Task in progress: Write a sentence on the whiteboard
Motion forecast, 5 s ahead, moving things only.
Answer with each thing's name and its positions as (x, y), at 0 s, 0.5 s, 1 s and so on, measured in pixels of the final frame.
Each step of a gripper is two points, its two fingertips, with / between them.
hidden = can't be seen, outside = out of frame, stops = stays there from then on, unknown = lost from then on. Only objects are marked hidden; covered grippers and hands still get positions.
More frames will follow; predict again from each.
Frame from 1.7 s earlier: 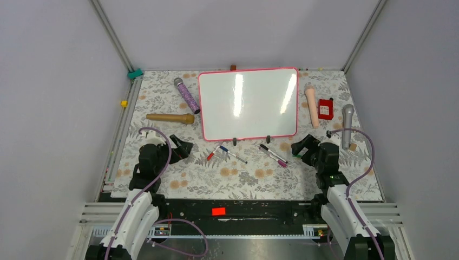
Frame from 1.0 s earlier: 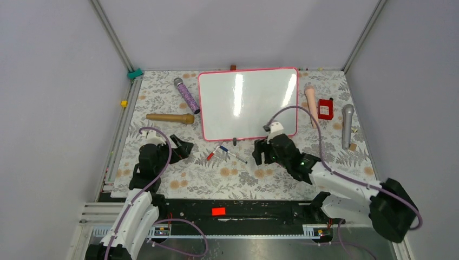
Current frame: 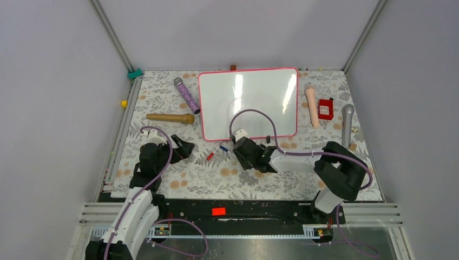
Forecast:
white marker with blue tip: (235, 155) (240, 153) (238, 157) (235, 161) (236, 161) (233, 152) (231, 145) (230, 143) (229, 141) (229, 141) (236, 145)
blue marker cap: (224, 149) (231, 146) (230, 149) (226, 154) (226, 153) (222, 145) (218, 139) (217, 137) (217, 135) (216, 135) (210, 135)
robot's left gripper: (178, 149)/(193, 144) (186, 151)/(198, 146) (215, 157)/(221, 152) (220, 153)/(224, 149) (226, 149)/(227, 149) (222, 145)/(222, 144) (218, 136)/(218, 136) (217, 134)/(217, 133) stops
robot's right gripper: (243, 162)/(248, 158) (249, 163)/(249, 163) (250, 169)/(250, 169) (248, 170)/(248, 170) (247, 170)/(247, 170) (235, 163)/(247, 154) (226, 146)/(234, 143) (223, 143)/(231, 140) (223, 142)/(228, 140) stops

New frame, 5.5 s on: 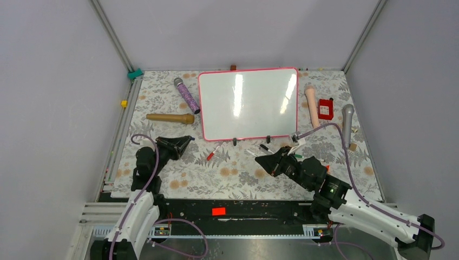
white marker with blue tip: (257, 157) (264, 161) (267, 157) (273, 153) (275, 149) (276, 147) (273, 140) (267, 128) (266, 126) (276, 128) (278, 127)
blue marker cap: (191, 139) (185, 150) (183, 157) stops
robot's left gripper: (189, 137)/(189, 136) (182, 148)/(183, 147) (181, 158)/(182, 157) (176, 161)/(187, 152) (178, 153)/(191, 142) (177, 127)/(192, 121) (169, 107)/(182, 99) (182, 108)/(192, 102) (187, 108)/(198, 105) (196, 111)/(207, 112) (194, 110)/(206, 110)
robot's right gripper: (256, 158)/(257, 157) (255, 158)/(256, 158) (262, 155)/(264, 155) (272, 155)/(273, 155) (275, 153)/(277, 153) (274, 156)/(276, 155) (269, 139)/(270, 138) (257, 122)/(259, 122) (262, 125)/(264, 124) (271, 127)/(273, 127) (276, 127)/(277, 127)

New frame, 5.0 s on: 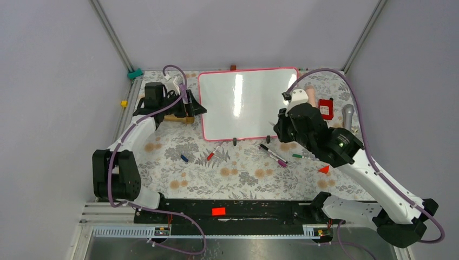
pink-framed whiteboard: (248, 104) (248, 104) (248, 104) (248, 105) (248, 106) (247, 107) (248, 108) (250, 109) (251, 109) (253, 114) (256, 122)
white marker with blue tip: (278, 127) (274, 126) (270, 126) (270, 126) (274, 125) (292, 113) (307, 93) (304, 80) (303, 86) (306, 98) (312, 105)
robot's left gripper: (194, 110)/(206, 110) (195, 112)/(207, 110) (203, 115)/(212, 117) (207, 118)/(209, 119) (209, 123)/(210, 124) (211, 132)/(212, 132) (212, 132)/(212, 133) (213, 130)/(213, 130) (214, 126)/(214, 128) (215, 131)/(215, 131) (216, 138)/(216, 141)
robot's right gripper: (276, 127)/(277, 127) (270, 124)/(271, 124) (266, 125)/(268, 125) (267, 125)/(268, 125) (268, 126)/(269, 125) (303, 114)/(304, 114) (313, 93)/(314, 93) (297, 83)/(298, 84) (286, 91)/(286, 92) (288, 99)/(289, 100) (293, 110)/(294, 111)

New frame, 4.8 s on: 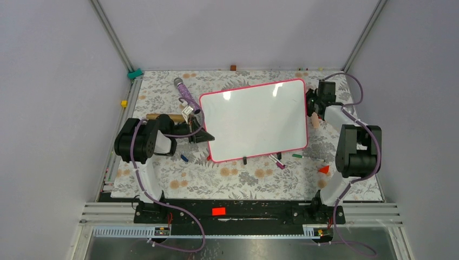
white marker with blue tip: (310, 103) (315, 108) (324, 110) (335, 102) (334, 98) (309, 93) (286, 92) (288, 90) (289, 89) (291, 89) (294, 89)
robot's left gripper: (215, 137)/(215, 137) (218, 137)/(216, 147) (213, 137)/(213, 146) (189, 120)/(193, 130) (177, 125)/(183, 137) (179, 131)/(185, 145) (183, 132)/(189, 151) (182, 128)/(187, 148) (180, 126)/(188, 148) (183, 133)/(191, 157) (193, 151)/(195, 176)
robot's right gripper: (291, 107)/(292, 107) (300, 110)/(301, 111) (319, 111)/(319, 111) (333, 100)/(334, 101) (333, 95)/(334, 96) (303, 90)/(304, 91) (283, 89)/(284, 89) (285, 88)/(286, 89) (287, 89)/(289, 89) (290, 89)/(292, 90) (292, 89)/(293, 90)

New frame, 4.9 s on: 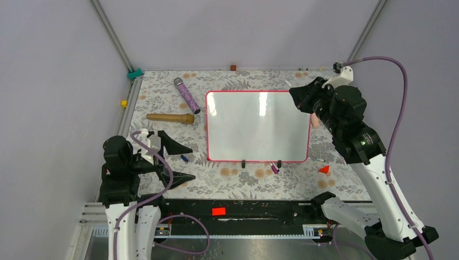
white marker with blue tip: (293, 89) (296, 91) (296, 91) (296, 92) (296, 98) (302, 103) (301, 105) (299, 107) (298, 108) (295, 110) (292, 111)
robot's left gripper: (193, 150)/(195, 174) (187, 155)/(194, 183) (190, 155)/(195, 181) (193, 160)/(197, 187) (192, 151)/(196, 175) (194, 136)/(195, 149) (194, 125)/(196, 133) (196, 115)/(199, 118) (201, 94)/(201, 92) (207, 94)/(204, 91) (209, 101)/(206, 94)
robot's right gripper: (292, 89)/(293, 90) (294, 90)/(295, 91) (294, 90)/(295, 91) (295, 90)/(296, 91) (295, 98)/(296, 98) (302, 103)/(303, 103) (300, 105)/(302, 105) (297, 105)/(299, 105) (297, 108)/(299, 108) (294, 110)/(296, 110) (291, 110)/(293, 110)

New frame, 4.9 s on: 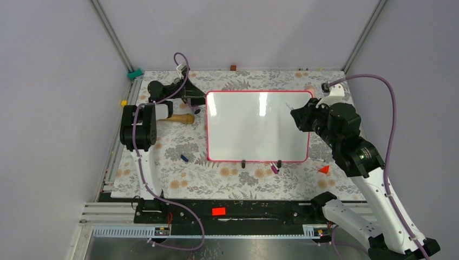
white marker with blue tip: (293, 111) (285, 111) (277, 112) (269, 114) (261, 116) (242, 113) (234, 112) (234, 111) (236, 111) (238, 110) (240, 110)
robot's left gripper: (209, 101)/(206, 94) (213, 102)/(210, 95) (213, 95)/(210, 89) (215, 104)/(213, 98) (217, 102)/(215, 98) (216, 102)/(215, 101) (214, 101)/(214, 100) (214, 103)/(213, 103) (214, 103)/(213, 103) (213, 104)/(213, 104) (212, 106)/(212, 107)
robot's right gripper: (292, 111)/(294, 111) (284, 110)/(285, 110) (278, 111)/(280, 111) (278, 111)/(280, 111) (261, 116)/(262, 116) (238, 114)/(240, 113) (230, 111)/(231, 111) (231, 110)/(233, 110) (233, 111)/(235, 111) (236, 109)/(238, 109) (238, 110)/(239, 110)

